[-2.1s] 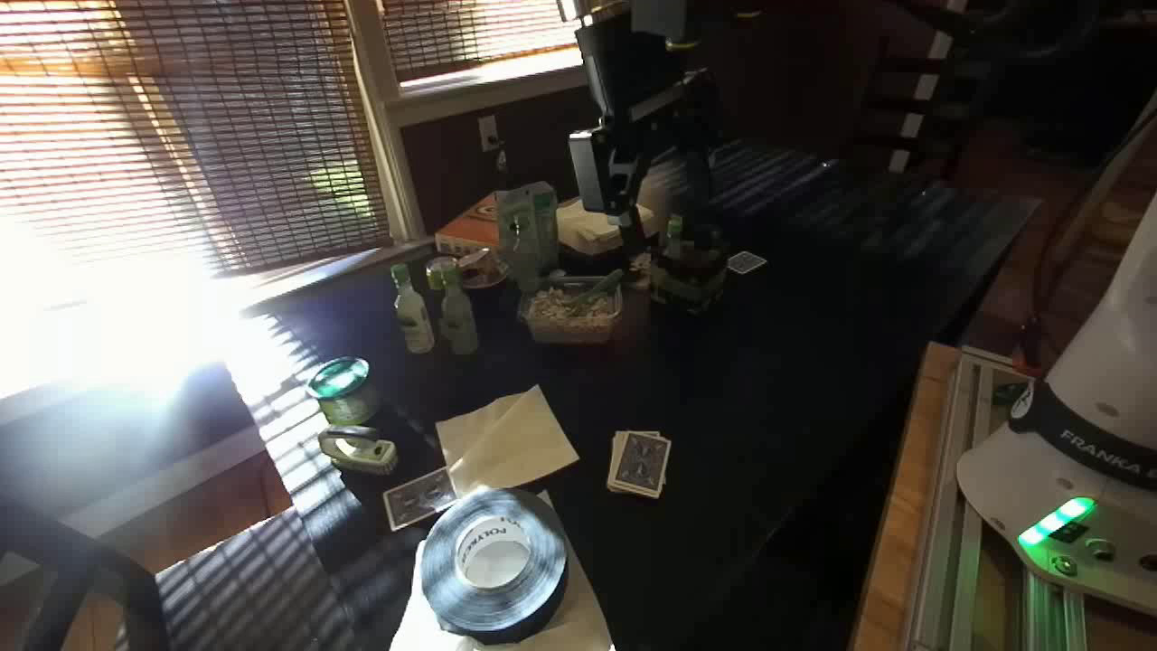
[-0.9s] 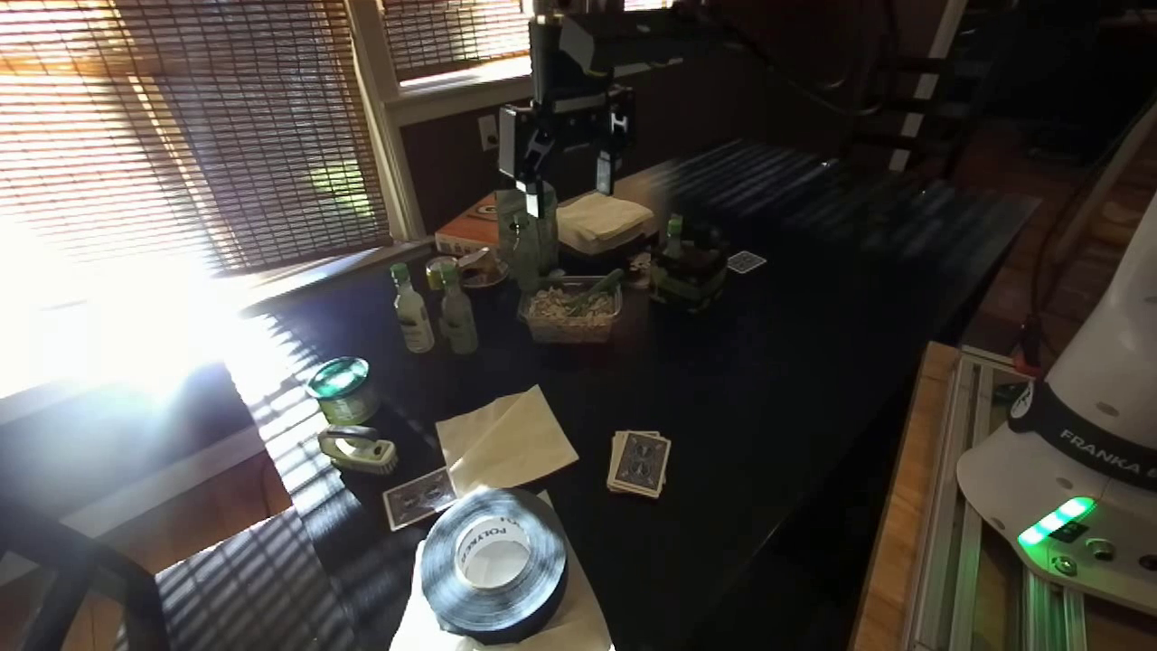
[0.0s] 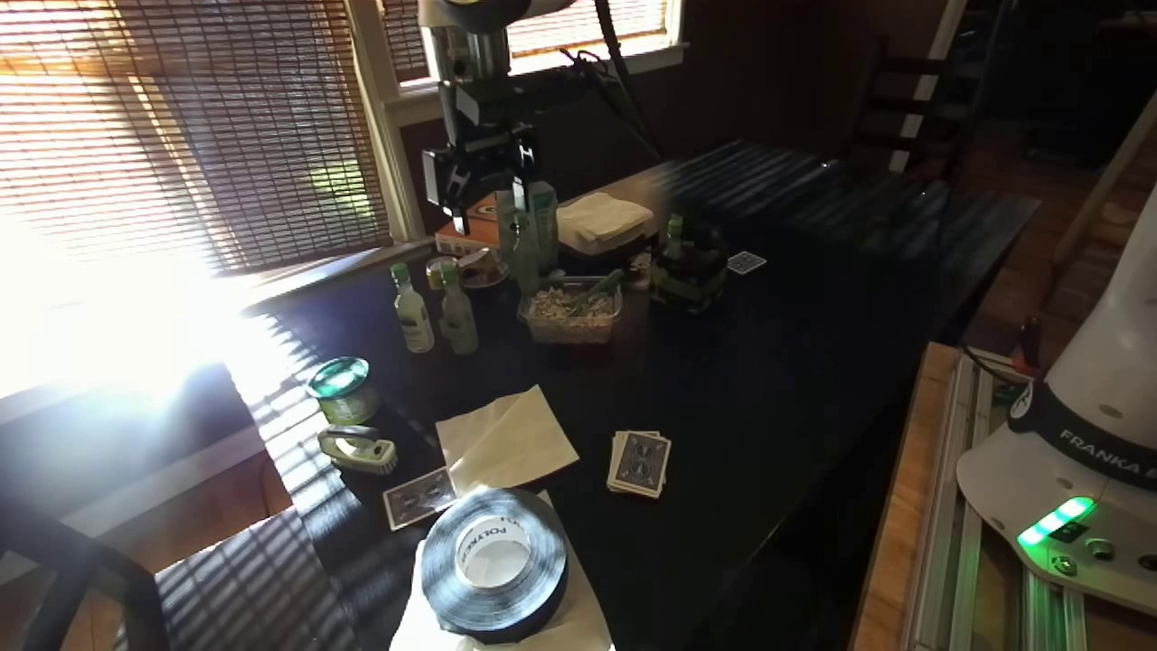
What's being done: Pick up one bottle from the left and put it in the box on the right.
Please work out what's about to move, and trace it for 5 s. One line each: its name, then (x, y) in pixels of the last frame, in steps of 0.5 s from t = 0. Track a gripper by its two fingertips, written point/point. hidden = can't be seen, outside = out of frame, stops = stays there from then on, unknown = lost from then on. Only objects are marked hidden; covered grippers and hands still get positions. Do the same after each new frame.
small bottle with green cap: (457, 313) (457, 313) (457, 313) (457, 313) (457, 313) (457, 313) (457, 313) (457, 313) (458, 294) (468, 261) (487, 231)
gripper: (523, 209)/(468, 230) (514, 212)/(461, 233) (486, 251)/(441, 273) (476, 254)/(431, 275) (481, 269)/(436, 288) (467, 281)/(432, 294) (461, 282)/(438, 291) (464, 286)/(450, 292) (459, 269)/(444, 274) (479, 215)/(463, 219) (488, 201)/(472, 205)

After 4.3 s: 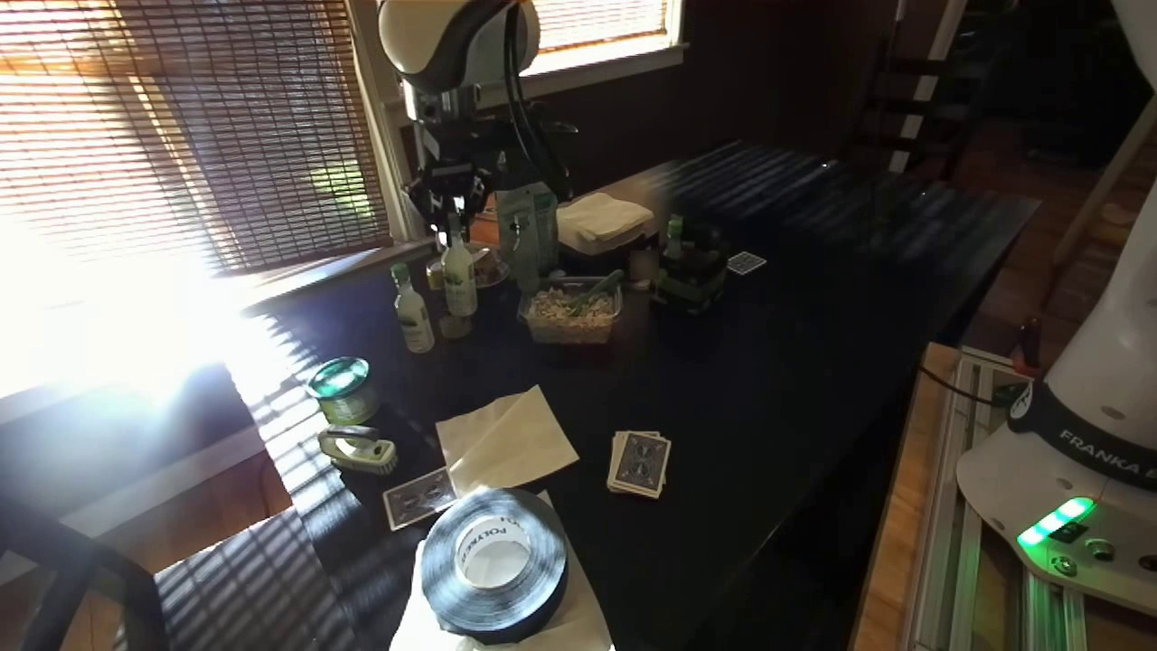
small bottle with green cap: (459, 275) (478, 245) (497, 215) (546, 179) (613, 156) (645, 149) (694, 143) (730, 158) (734, 175) (729, 192) (724, 207)
gripper: (466, 240)/(450, 245) (487, 196)/(471, 200) (493, 199)/(477, 202) (554, 134)/(537, 136) (642, 112)/(624, 114) (650, 114)/(632, 115) (715, 103)/(697, 102) (751, 124)/(733, 122) (752, 144)/(736, 142) (743, 163)/(726, 161) (738, 179)/(722, 177)

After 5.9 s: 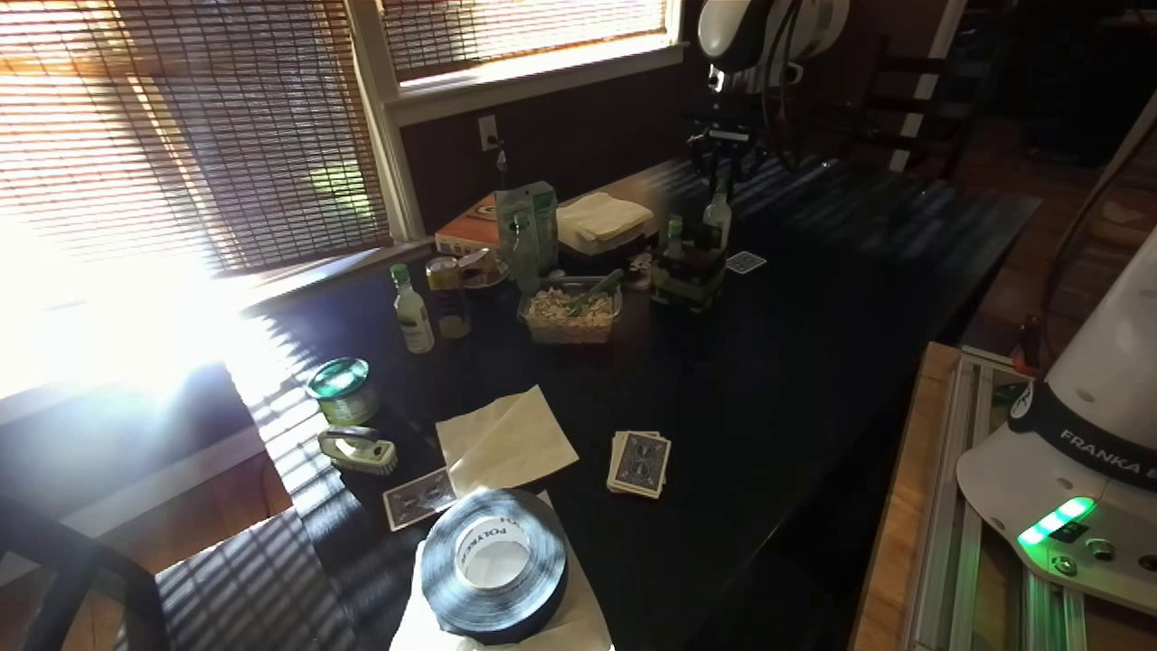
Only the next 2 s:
small bottle with green cap: (716, 228) (716, 234) (718, 240) (716, 259) (718, 262)
gripper: (729, 199)/(714, 197) (728, 216)/(714, 214) (730, 225)/(715, 222) (729, 243)/(715, 241) (745, 225)/(709, 218)

